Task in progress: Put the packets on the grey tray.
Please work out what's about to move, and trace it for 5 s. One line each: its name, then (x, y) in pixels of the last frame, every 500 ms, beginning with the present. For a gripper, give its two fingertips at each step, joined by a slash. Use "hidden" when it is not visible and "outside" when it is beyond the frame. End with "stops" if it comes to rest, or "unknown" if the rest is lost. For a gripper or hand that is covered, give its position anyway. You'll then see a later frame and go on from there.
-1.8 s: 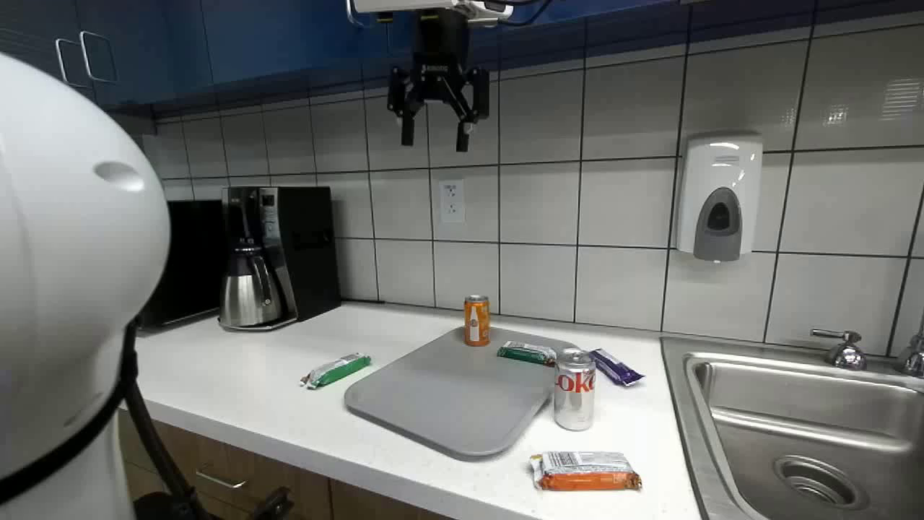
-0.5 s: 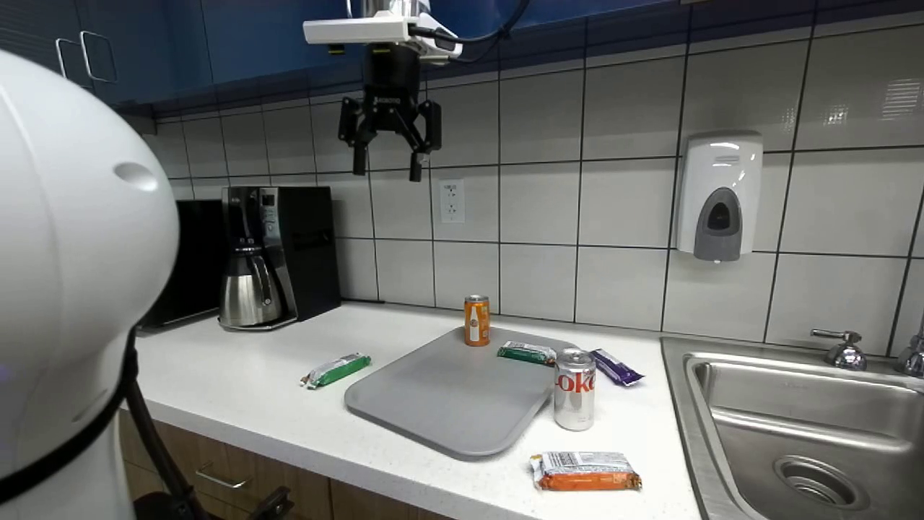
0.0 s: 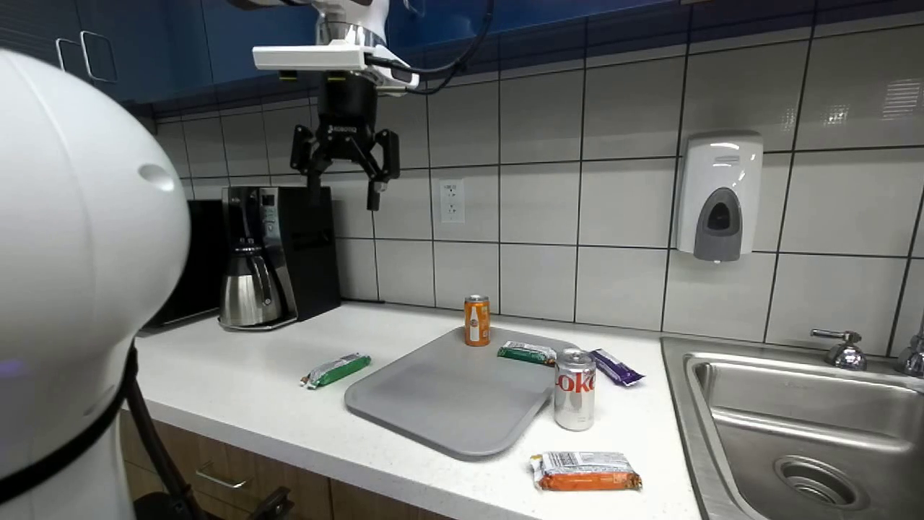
gripper: (373, 211)/(316, 205) (358, 245)/(300, 241) (358, 273)/(307, 269) (359, 296)/(315, 292) (355, 315)/(314, 312) (350, 335)/(310, 331) (357, 349)/(319, 344) (358, 357)/(321, 352) (356, 365)/(318, 361) (352, 367)/(321, 364) (344, 368)/(329, 366)

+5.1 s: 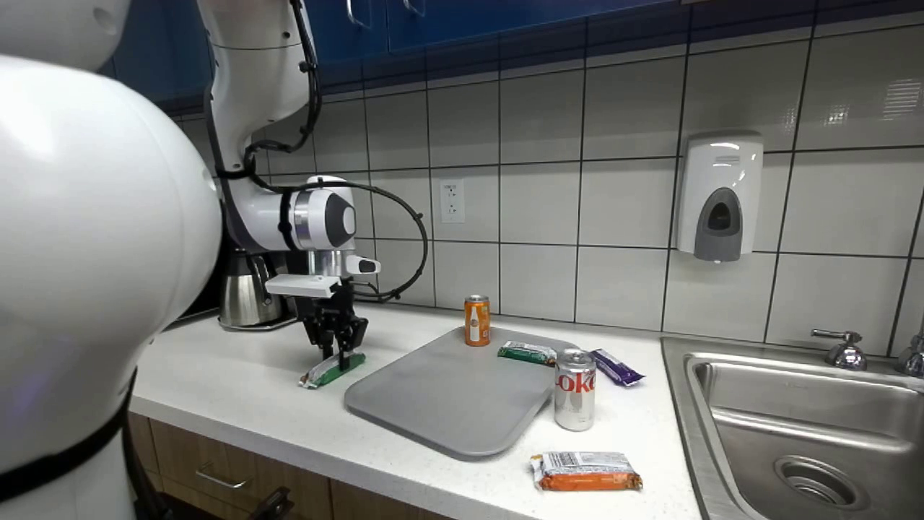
green snack packet: (332, 370) (333, 355) (346, 328) (373, 333) (391, 349) (402, 368) (407, 384) (409, 389) stops
gripper: (344, 367)/(330, 366) (344, 352)/(329, 350) (359, 327)/(343, 326) (386, 330)/(371, 328) (406, 346)/(390, 344) (416, 369)/(400, 367) (421, 382)/(405, 380) (428, 381)/(401, 378) (428, 338)/(387, 334) (421, 309)/(381, 303) (407, 305)/(370, 297)

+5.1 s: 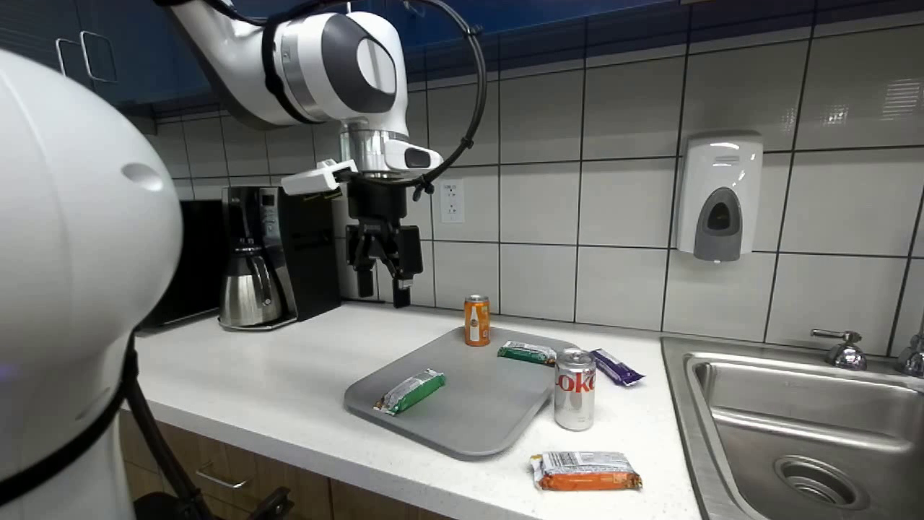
gripper: (404, 306)/(367, 297) (428, 306)/(393, 294) (489, 320)/(452, 304) (513, 333)/(474, 314) (513, 333)/(474, 314) (528, 344)/(494, 322) (559, 369)/(528, 340) (586, 392)/(557, 360) (607, 422)/(577, 386) (604, 447)/(577, 409) (611, 468)/(583, 426)

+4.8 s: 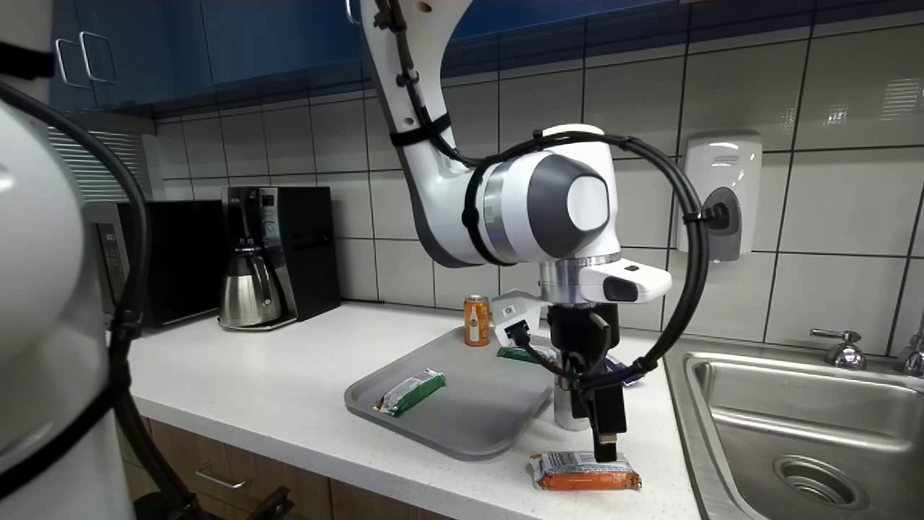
orange snack packet: (586, 471) (586, 471) (586, 471) (586, 471) (586, 471) (585, 469) (568, 451) (543, 425) (515, 412) (488, 404) (478, 405)
gripper: (608, 460)/(580, 420) (611, 478)/(582, 436) (603, 486)/(575, 445) (604, 493)/(576, 452) (599, 491)/(574, 451) (593, 487)/(581, 467) (586, 465)/(574, 446) (557, 438)/(545, 420) (518, 423)/(507, 408) (495, 413)/(485, 399) (484, 412)/(476, 400)

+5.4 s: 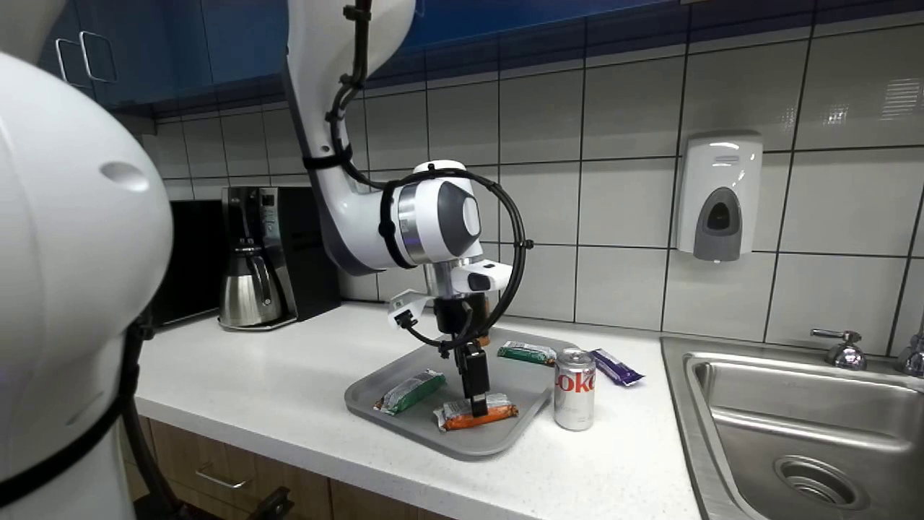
gripper: (481, 414)/(471, 398) (488, 394)/(472, 374) (514, 343)/(499, 327) (551, 309)/(536, 295) (589, 313)/(575, 297) (607, 323)/(594, 307) (604, 335)/(598, 317) (600, 339)/(601, 321) (600, 355)/(608, 336) (604, 367)/(616, 349) (604, 373)/(620, 355)

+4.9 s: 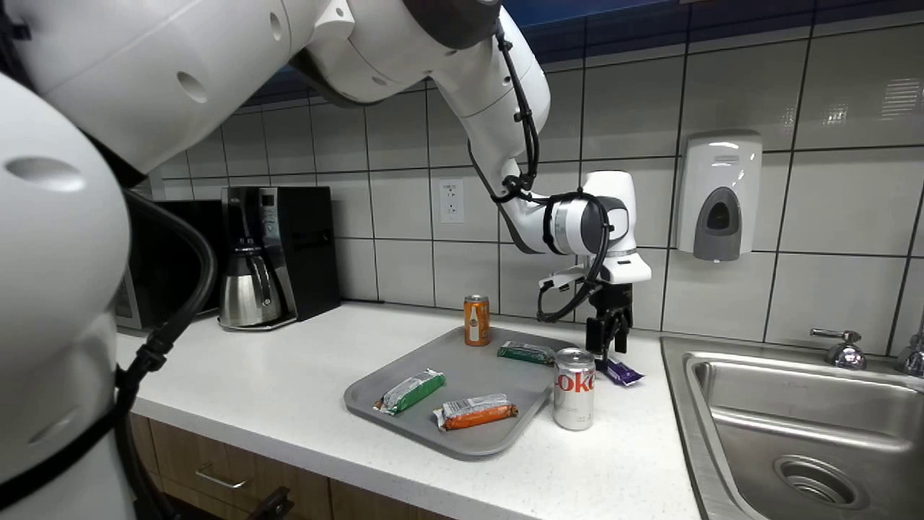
purple snack packet: (615, 367) (615, 367) (616, 366) (617, 366) (618, 361) (617, 344) (600, 332) (556, 335) (525, 347) (515, 361) (505, 376)
gripper: (604, 372)/(620, 354) (602, 373)/(623, 356) (604, 374)/(622, 361) (612, 370)/(618, 365) (613, 369)/(619, 364) (621, 350)/(628, 345) (600, 337)/(605, 332) (554, 338)/(558, 333) (517, 351)/(520, 346) (506, 366)/(508, 361) (499, 372)/(504, 364)

